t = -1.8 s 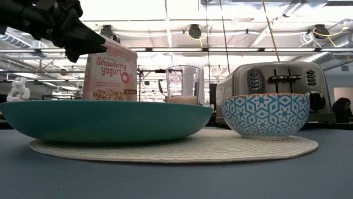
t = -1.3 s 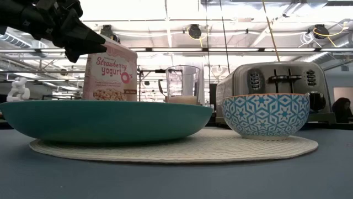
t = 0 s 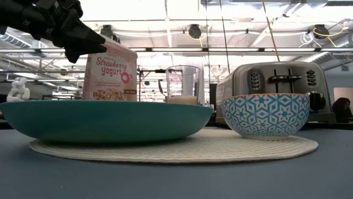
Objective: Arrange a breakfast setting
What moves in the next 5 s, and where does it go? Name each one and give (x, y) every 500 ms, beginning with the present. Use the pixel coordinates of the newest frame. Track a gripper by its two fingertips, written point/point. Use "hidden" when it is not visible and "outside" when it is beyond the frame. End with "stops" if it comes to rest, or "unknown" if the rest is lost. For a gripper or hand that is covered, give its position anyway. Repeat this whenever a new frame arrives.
red apple: hidden hidden hidden hidden (224, 11) (175, 46) (163, 81) (158, 88) (150, 71) (151, 74) (152, 83)
robot's right gripper: outside outside outside outside (228, 21)/(201, 22) (174, 67)/(155, 59) (166, 116)/(146, 101) (163, 109)/(145, 94) (154, 90)/(138, 77) (154, 91)/(139, 80) (164, 101)/(145, 88)

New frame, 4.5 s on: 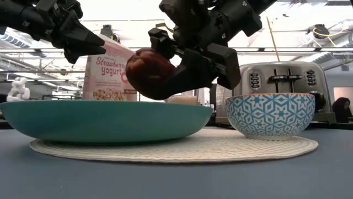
red apple: (151, 74) (152, 83) (152, 92) (153, 101) (163, 104) (173, 107) (169, 107) stops
robot's right gripper: (154, 91)/(139, 80) (164, 101)/(145, 88) (163, 100)/(144, 86) (165, 102)/(143, 86) (163, 97)/(140, 81) (152, 6)/(146, 5) outside/(168, 5) (170, 23)/(177, 29) (160, 54)/(167, 58) (168, 78)/(172, 79) (169, 85)/(172, 86)

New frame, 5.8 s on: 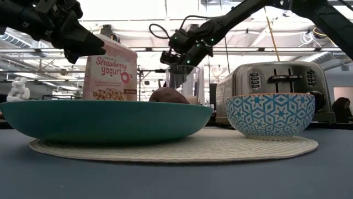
metal spoon with pale handle: (166, 98) (166, 98) (166, 98) (166, 98) (166, 97) (165, 97) (166, 93) (176, 66) (203, 29) (244, 14) (299, 24)
robot's right gripper: (161, 93)/(163, 94) (161, 96)/(163, 97) (162, 96)/(163, 97) (162, 96)/(163, 97) (162, 96)/(163, 96) (163, 94)/(163, 94) (163, 94)/(163, 94) (168, 65)/(168, 65) (196, 21)/(196, 21) (226, 10)/(226, 10) (264, 25)/(264, 26)

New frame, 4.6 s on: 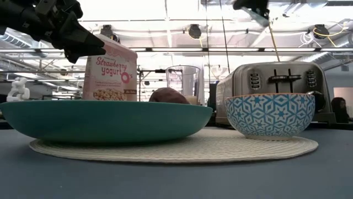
metal spoon with pale handle: (253, 14) (311, 27) (322, 50) (333, 86) (338, 111) (336, 118) (334, 125) (329, 133) stops
robot's left gripper: (105, 52)/(103, 45) (105, 52)/(103, 45) (105, 52)/(103, 45) (105, 52)/(103, 45) (105, 52)/(103, 45) (105, 52)/(103, 45) (105, 52)/(103, 45) (105, 52)/(103, 45) (105, 52)/(103, 46) (105, 52)/(103, 46) (99, 28)/(94, 21)
robot's right gripper: (232, 8)/(232, 8) (273, 30)/(273, 30) (293, 52)/(293, 53) (311, 90)/(311, 90) (332, 119)/(332, 119) (323, 123)/(324, 123) (321, 124)/(324, 123) (317, 124)/(327, 123) (318, 101)/(326, 102) (283, 54)/(284, 56) (270, 13)/(270, 13)

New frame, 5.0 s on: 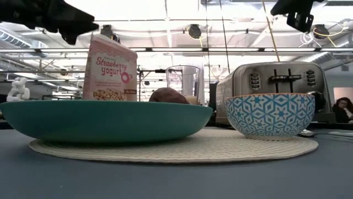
robot's left gripper: (99, 28)/(94, 21) (91, 20)/(87, 14) (84, 34)/(80, 29) (86, 42)/(82, 37) (91, 52)/(88, 47) stops
robot's right gripper: (270, 13)/(270, 13) (274, 3)/(274, 3) (275, 2)/(275, 2) (275, 2)/(275, 2) (275, 2)/(275, 2) outside outside (291, 13)/(291, 13) (274, 40)/(274, 40) (276, 48)/(276, 48) (273, 51)/(273, 51)

